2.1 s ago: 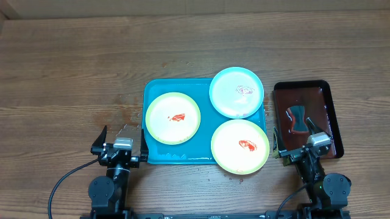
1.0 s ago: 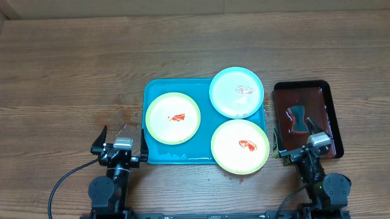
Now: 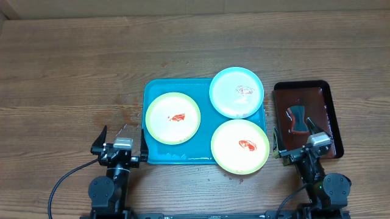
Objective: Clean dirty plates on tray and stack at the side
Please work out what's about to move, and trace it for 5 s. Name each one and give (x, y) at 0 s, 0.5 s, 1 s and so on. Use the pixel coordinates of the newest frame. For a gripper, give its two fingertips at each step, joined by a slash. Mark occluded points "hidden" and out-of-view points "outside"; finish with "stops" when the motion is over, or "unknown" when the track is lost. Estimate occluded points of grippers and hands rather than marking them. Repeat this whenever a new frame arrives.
left gripper: (106, 126)/(143, 129) (109, 126)/(146, 132) (115, 124)/(148, 132) (131, 111)/(151, 119) (152, 99)/(162, 111) (147, 105)/(152, 114) (150, 108)/(154, 114) (153, 108)/(156, 113) stops
right gripper: (274, 128)/(308, 118) (276, 126)/(310, 117) (279, 120)/(309, 117) (281, 97)/(291, 118) (273, 86)/(280, 103) (272, 87)/(280, 102) (272, 87)/(280, 102) (279, 88)/(287, 104) (291, 92)/(297, 108) (298, 101)/(303, 115) (295, 115)/(306, 120)

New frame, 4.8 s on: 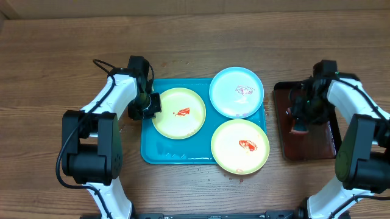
teal and pink sponge: (298, 120) (301, 120) (292, 95) (202, 90) (195, 99) (185, 110) (181, 118) (181, 103) (180, 114) (187, 101) (187, 115)
right gripper: (294, 114)/(305, 120) (296, 116)/(307, 120) (290, 91)/(297, 97) (200, 86)/(206, 93) (191, 96)/(200, 100) (179, 108)/(190, 110) (176, 116)/(187, 118) (176, 101)/(186, 103) (175, 112)/(186, 114) (182, 100)/(193, 101) (182, 115)/(193, 114)

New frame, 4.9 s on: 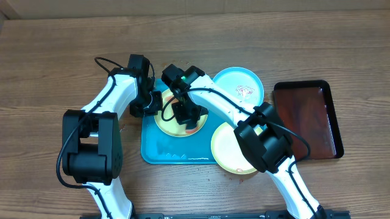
yellow-green plate: (180, 111) (181, 109) (181, 109) (171, 110) (165, 110) (172, 107) (179, 103) (135, 105) (101, 111) (97, 118) (101, 121)
teal and pink sponge: (188, 120) (183, 96) (186, 116) (248, 77) (297, 46) stops
left gripper: (157, 105)/(160, 109) (157, 104)/(160, 108) (157, 104)/(160, 108) (153, 104)/(157, 108) (151, 104)/(156, 108) (156, 104)/(160, 107) (160, 105)/(165, 107) (115, 107)/(120, 107) (82, 121)/(86, 119) (81, 129)/(86, 126) (93, 125)/(100, 122)
right gripper: (183, 120)/(194, 118) (178, 96)/(189, 97) (182, 116)/(193, 114) (246, 75)/(253, 79) (298, 43)/(302, 50) stops

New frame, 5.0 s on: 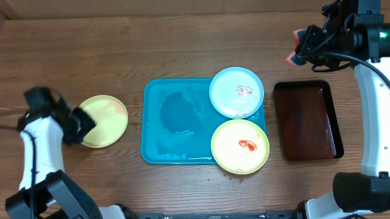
yellow-green plate: (240, 147) (240, 147) (240, 147) (241, 148) (232, 150) (209, 136) (196, 122) (195, 120) stops
light blue plate: (236, 92) (236, 92) (236, 92) (236, 92) (236, 92) (236, 88) (236, 85) stops
teal and pink sponge: (296, 48) (297, 48) (297, 48) (297, 48) (297, 49) (297, 50) (301, 54) (304, 63) (294, 89) (295, 102) (296, 115)
left gripper: (86, 127)/(94, 122) (188, 106)/(192, 116) (210, 128)/(216, 133) (216, 136)/(220, 138) (209, 136)/(213, 138) (187, 126)/(190, 129) (172, 117)/(175, 120) (171, 116)/(174, 119) (168, 117)/(171, 120) stops
right gripper: (297, 44)/(301, 52) (297, 44)/(301, 52) (297, 44)/(301, 52) (297, 45)/(301, 52) (297, 46)/(301, 53) (298, 46)/(301, 54) (301, 50)/(304, 57) (303, 60)/(308, 67) (291, 85)/(299, 91) (292, 98)/(300, 104) (292, 111)/(302, 116)

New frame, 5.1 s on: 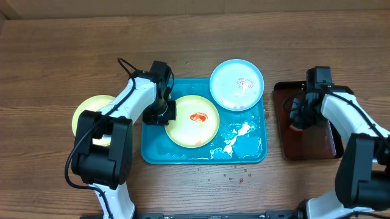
teal and pink sponge: (297, 118) (300, 114) (246, 85) (221, 98) (196, 111) (190, 118) (197, 119) (204, 121) (191, 106) (185, 121) (184, 117)
right gripper: (292, 115)/(302, 119) (295, 111)/(305, 114) (244, 81)/(251, 88) (218, 95)/(226, 100) (192, 108)/(201, 112) (185, 115)/(196, 117) (192, 117)/(202, 118) (199, 119)/(209, 119) (186, 105)/(197, 106) (180, 119)/(191, 120) (178, 115)/(189, 116)

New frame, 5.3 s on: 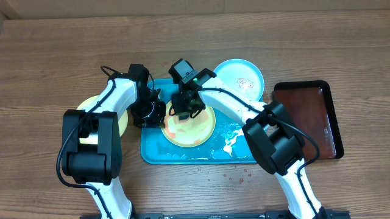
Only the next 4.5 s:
yellow-green plate: (188, 122) (188, 122) (188, 120) (187, 121) (170, 109) (161, 95) (161, 84) (148, 88) (124, 102) (99, 116)
teal and pink sponge: (183, 109) (201, 122) (188, 113) (201, 109) (253, 69) (273, 56) stops
left gripper: (162, 122)/(165, 125) (162, 122)/(165, 125) (161, 122)/(165, 125) (161, 122)/(164, 125) (149, 111)/(153, 113) (141, 99)/(146, 101) (143, 89)/(148, 91) (131, 96)/(136, 98) (107, 113)/(112, 112) (83, 130)/(88, 127)
right gripper: (177, 108)/(188, 109) (196, 122)/(207, 119) (183, 112)/(194, 111) (197, 106)/(207, 109) (252, 65)/(257, 72) (273, 53)/(276, 60) stops

